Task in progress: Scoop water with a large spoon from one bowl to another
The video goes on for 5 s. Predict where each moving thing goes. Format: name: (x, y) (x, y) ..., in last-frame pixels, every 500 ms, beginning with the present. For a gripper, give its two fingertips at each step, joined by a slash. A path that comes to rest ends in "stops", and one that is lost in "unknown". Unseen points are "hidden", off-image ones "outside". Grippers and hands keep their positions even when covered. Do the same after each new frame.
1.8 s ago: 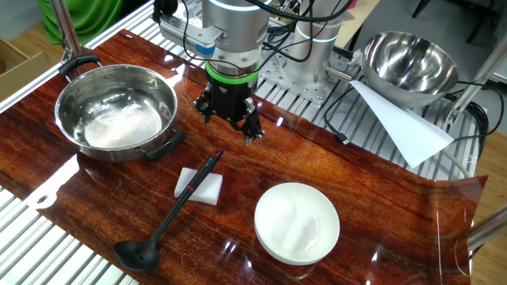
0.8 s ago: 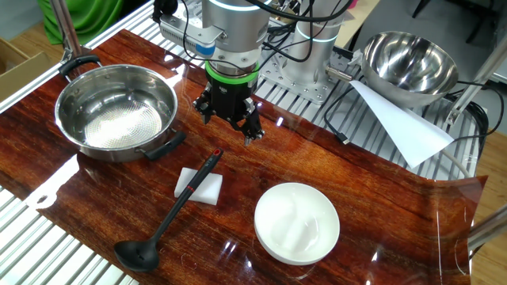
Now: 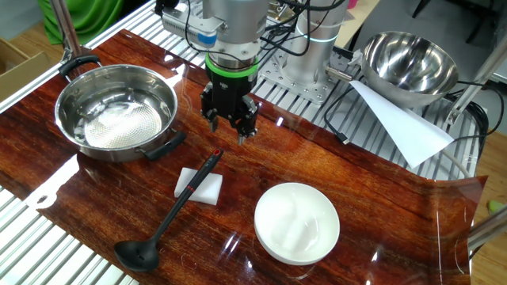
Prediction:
black two-finger gripper: (213, 131)/(241, 145) (217, 140)/(233, 148) (221, 149)/(225, 150) (218, 153)/(222, 155) (215, 157)/(219, 159) (211, 163)/(215, 165) (207, 168)/(211, 169) (200, 174)/(204, 176) (194, 181)/(198, 182) (192, 183)/(196, 184) (188, 181)/(198, 185)

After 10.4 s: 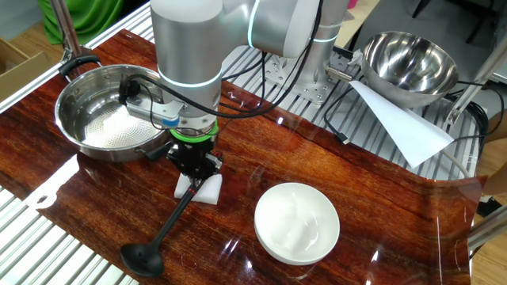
black ladle: (170, 221) (170, 221) (170, 221) (170, 220) (167, 218) (168, 219) (167, 219) (166, 219) (166, 225) (170, 230) (174, 231)
black two-finger gripper: (192, 184)/(200, 188) (192, 184)/(200, 188) (189, 183)/(202, 188) (186, 182)/(204, 189) (185, 181)/(204, 189) (185, 181)/(204, 189) (186, 182)/(205, 189) (187, 182)/(205, 190) (188, 193)/(207, 201) (189, 198)/(206, 205) (188, 196)/(204, 202)

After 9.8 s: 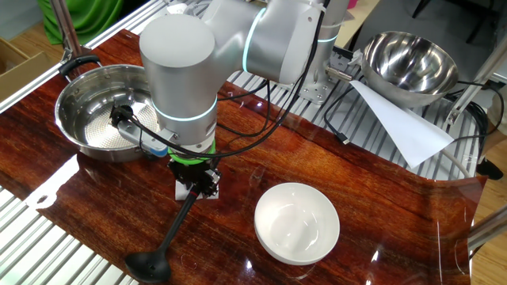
black ladle: (173, 224) (173, 224) (173, 224) (174, 224) (175, 225) (173, 226) (171, 224) (172, 222) (171, 215) (171, 205) (174, 194)
black two-finger gripper: (188, 189)/(202, 196) (188, 189)/(202, 196) (190, 192)/(198, 196) (191, 193)/(199, 197) (192, 193)/(200, 197) (190, 193)/(198, 197) (189, 192)/(196, 196) (191, 189)/(199, 193) (191, 181)/(199, 185) (192, 171)/(200, 175) (194, 161)/(202, 165)

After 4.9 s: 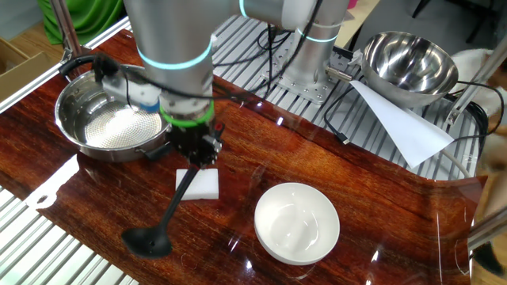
black ladle: (173, 197) (178, 186) (176, 183) (177, 182) (178, 179) (176, 181) (173, 181) (173, 179) (171, 178) stops
black two-finger gripper: (193, 164)/(200, 168) (198, 153)/(205, 157) (195, 151)/(203, 155) stops

